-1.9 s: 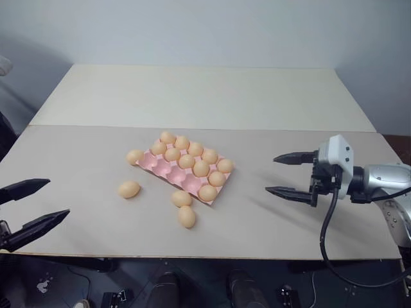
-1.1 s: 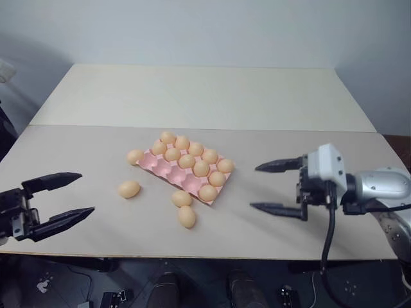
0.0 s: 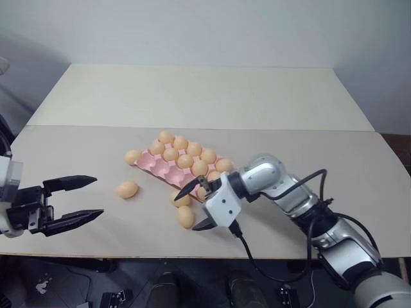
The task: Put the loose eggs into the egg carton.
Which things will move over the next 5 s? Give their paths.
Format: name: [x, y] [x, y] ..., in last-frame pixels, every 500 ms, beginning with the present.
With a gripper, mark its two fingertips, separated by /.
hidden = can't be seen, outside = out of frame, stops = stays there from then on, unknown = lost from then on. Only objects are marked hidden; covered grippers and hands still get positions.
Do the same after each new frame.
brown egg: [186, 217] [185, 218] [185, 207] [180, 182] [182, 182] stops
brown egg: [180, 199] [180, 199] [179, 200] [177, 201] [177, 200] [177, 200] [177, 200] [176, 200] [177, 200] [176, 200] [175, 205]
left gripper: [98, 179]/[104, 210] [95, 182]/[103, 213] [91, 178]/[100, 210] [89, 169]/[100, 201] [89, 168]/[100, 200] [89, 167]/[100, 199] [89, 180]/[98, 211] [89, 184]/[97, 217] [85, 190]/[92, 224] [86, 190]/[93, 225] [87, 188]/[96, 223]
right gripper: [174, 200]/[191, 229] [172, 209]/[191, 232] [175, 199]/[188, 218] [172, 175]/[180, 193] [179, 162]/[186, 188] [186, 150]/[193, 184] [241, 170]/[240, 204] [223, 168]/[220, 203] [175, 187]/[175, 221] [173, 189]/[171, 220] [173, 196]/[173, 215]

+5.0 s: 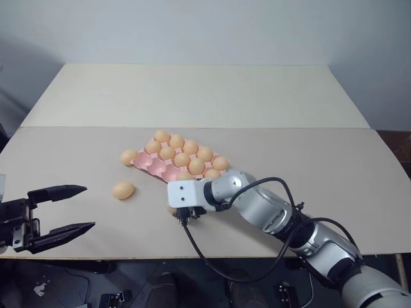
brown egg: [175, 205] [166, 185] [168, 159] [170, 167] [170, 170] [172, 170] [174, 169] [175, 169] [177, 169] [178, 171] [176, 172]
brown egg: [123, 190] [122, 191] [122, 191] [122, 191] [122, 191] [125, 189] [127, 188] [128, 186] [145, 155] [162, 163] [160, 165]
left gripper: [87, 188]/[96, 223] [85, 185]/[94, 219] [76, 179]/[87, 212] [68, 178]/[81, 208] [64, 184]/[78, 213] [86, 179]/[99, 206] [117, 175]/[128, 197] [127, 178]/[137, 192] [145, 148]/[155, 163] [160, 144]/[171, 166] [102, 162]/[113, 189]
right gripper: [173, 196]/[173, 215] [165, 177]/[163, 194] [175, 149]/[173, 167] [217, 134]/[209, 159] [250, 154]/[245, 184] [264, 163]/[261, 196] [264, 157]/[262, 192] [265, 153]/[261, 188] [264, 149]/[259, 184] [265, 149]/[258, 184] [262, 148]/[255, 182]

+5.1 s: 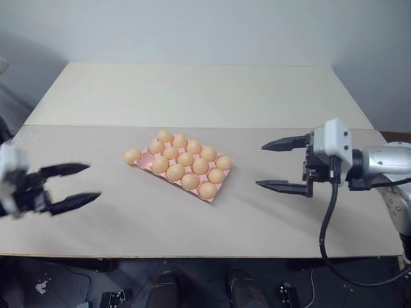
brown egg: [132, 157] [136, 155] [134, 156] [133, 156] [132, 155] [129, 154] [126, 152] [128, 155] [134, 161] stops
left gripper: [90, 166]/[101, 194] [71, 178]/[89, 205] [98, 144]/[116, 160] [124, 140]/[141, 154] [129, 144]/[144, 156] [137, 136]/[149, 147] [146, 128]/[155, 139] [137, 126]/[146, 140] [120, 137]/[133, 155] [125, 148]/[136, 167] [134, 150]/[141, 164]

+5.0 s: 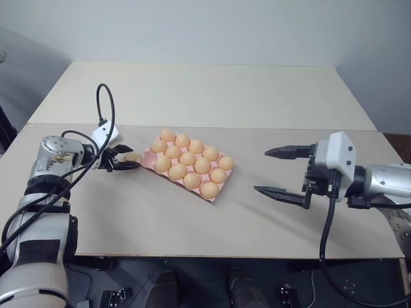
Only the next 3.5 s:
brown egg: [132, 159] [133, 156] [130, 157] [137, 147] [148, 153] [145, 158] [146, 158] [150, 157]
left gripper: [134, 150]/[141, 164] [128, 151]/[135, 163] [123, 152]/[130, 162] [131, 141]/[137, 152] [143, 145]/[147, 158] [123, 145]/[128, 171] [96, 158]/[105, 190] [90, 176]/[104, 209]

